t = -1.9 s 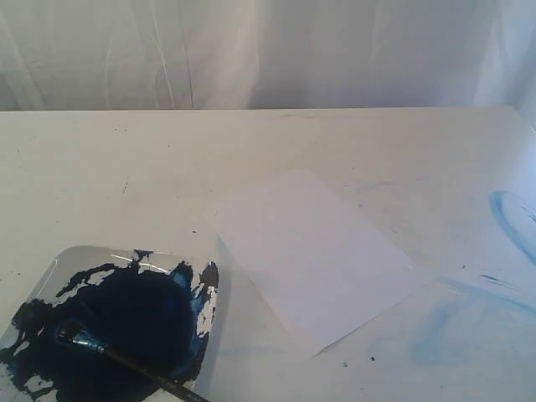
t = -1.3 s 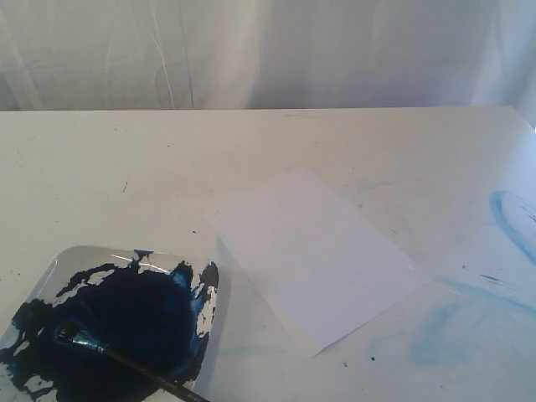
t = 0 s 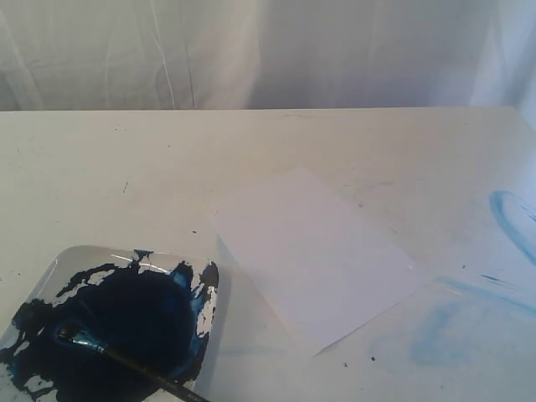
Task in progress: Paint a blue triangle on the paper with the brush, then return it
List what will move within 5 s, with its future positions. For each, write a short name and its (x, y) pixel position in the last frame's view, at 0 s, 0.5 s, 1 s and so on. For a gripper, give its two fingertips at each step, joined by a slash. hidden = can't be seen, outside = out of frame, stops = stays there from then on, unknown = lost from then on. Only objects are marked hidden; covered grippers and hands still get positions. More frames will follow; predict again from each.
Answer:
black-handled paintbrush: (170, 385) (170, 385) (170, 385) (170, 385) (170, 385) (172, 384) (180, 369) (190, 339) (184, 318) (176, 305) (176, 305)
robot's right gripper: outside (401, 143)/(401, 143) (205, 329)/(205, 329) outside outside outside outside (229, 387)/(229, 387) (239, 336)/(239, 336) (247, 296)/(247, 296) (201, 277)/(201, 277)

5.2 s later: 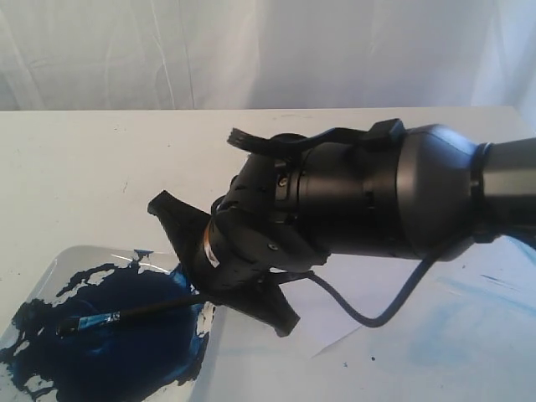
robot's right gripper: (201, 282)/(201, 282) (208, 289)/(208, 289) (217, 274)/(232, 299) (221, 258)/(234, 283) (217, 261)/(230, 286) (219, 269)/(231, 294) (215, 284)/(227, 308) (221, 281)/(232, 305) (222, 281)/(234, 305) (226, 284)/(238, 308) (224, 293)/(230, 305)

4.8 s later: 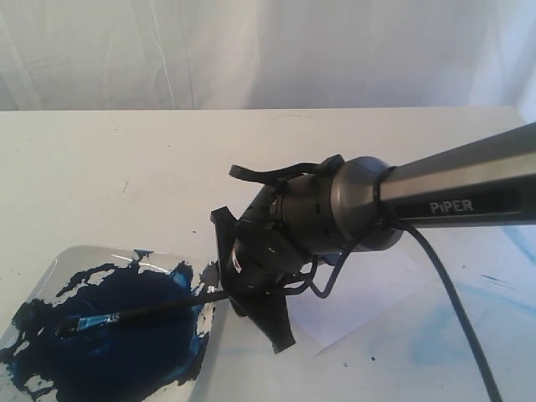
black-handled paintbrush: (176, 306) (171, 319) (178, 302) (202, 203) (187, 136) (168, 130) (159, 148) (160, 169) (158, 169) (160, 166) (162, 162)
robot's left gripper: outside outside outside outside outside outside outside outside outside (85, 163)/(87, 164) (159, 158)/(160, 158)
robot's right gripper: (230, 288)/(239, 306) (220, 295)/(224, 303) (229, 277)/(232, 285) (230, 161)/(235, 168) (185, 78)/(191, 81) (139, 70)/(146, 69) (118, 106)/(123, 102) (121, 144)/(125, 139) (118, 144)/(122, 138) (122, 138)/(127, 132) (124, 138)/(129, 132)

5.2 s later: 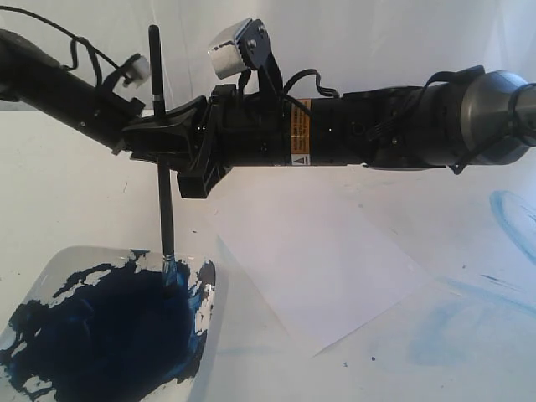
black-handled paintbrush: (163, 161) (183, 140) (253, 94) (311, 80) (303, 99) (295, 118) (306, 124) (333, 117) (341, 95) (322, 91) (296, 105)
robot's left gripper: (188, 165)/(189, 165) (222, 189)/(223, 189) (223, 191)/(224, 191) (240, 198)/(241, 198) (238, 210)/(239, 211) stops
robot's right gripper: (124, 138)/(129, 132) (125, 127)/(130, 121) (241, 43)/(246, 40) (291, 43)/(297, 41) (278, 70)/(283, 68) (276, 86)/(280, 85) (280, 99)/(284, 98) (320, 86)/(324, 85) (327, 66)/(331, 64) (281, 52)/(286, 49) (260, 65)/(266, 63)

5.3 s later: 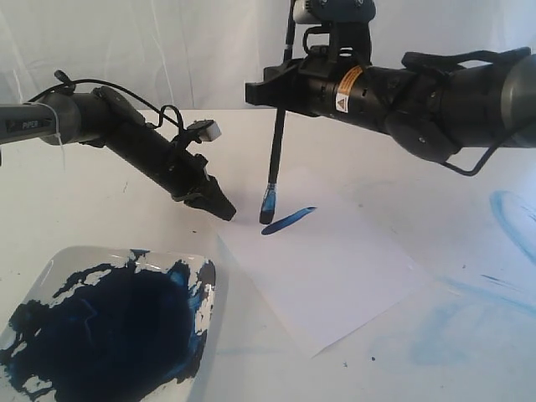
black-handled paintbrush: (281, 113) (280, 127) (292, 134) (307, 137) (333, 141) (314, 107) (311, 95) (316, 103) (322, 112) (322, 116) (313, 113)
robot's right gripper: (263, 77)/(270, 76) (263, 96)/(270, 95) (277, 108)/(283, 107) (292, 113)/(299, 112) (315, 115)/(322, 113) (293, 80)/(300, 78) (290, 73)/(296, 70) (287, 84)/(294, 81) (296, 94)/(303, 91) (304, 89)/(311, 87) (290, 87)/(296, 85)

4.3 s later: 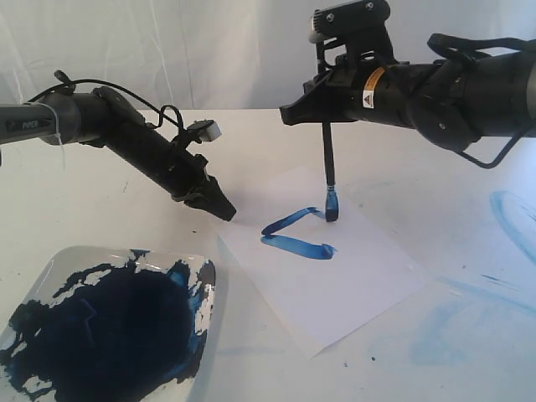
black-handled paintbrush: (326, 117) (317, 115) (311, 113) (321, 118) (329, 121) (339, 126) (349, 131) (353, 130) (346, 122) (340, 128) (334, 134)
robot's right gripper: (304, 91)/(310, 89) (293, 73)/(300, 71) (288, 86)/(295, 84) (300, 95)/(307, 93) (309, 97)/(315, 95) (320, 103)/(327, 101) (328, 103)/(335, 101) (337, 107)/(344, 105) (326, 93)/(334, 91) (314, 90)/(321, 89) (311, 99)/(318, 98)

